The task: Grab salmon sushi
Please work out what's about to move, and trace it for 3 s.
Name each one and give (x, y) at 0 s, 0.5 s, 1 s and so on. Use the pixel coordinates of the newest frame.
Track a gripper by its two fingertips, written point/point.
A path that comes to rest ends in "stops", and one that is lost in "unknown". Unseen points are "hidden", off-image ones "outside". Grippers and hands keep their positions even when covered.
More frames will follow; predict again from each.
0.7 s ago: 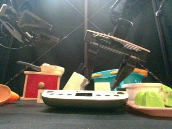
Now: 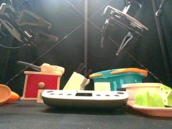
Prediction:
left gripper: (51, 26)/(57, 39) (56, 36)/(59, 47) (62, 47)/(61, 54) (64, 54)/(62, 60) (63, 55)/(61, 61) stops
right gripper: (102, 47)/(117, 55) (111, 58)/(122, 62) (120, 68)/(127, 69) (124, 78)/(129, 79) (123, 86)/(128, 87) (122, 89)/(126, 91) (121, 90)/(125, 91)

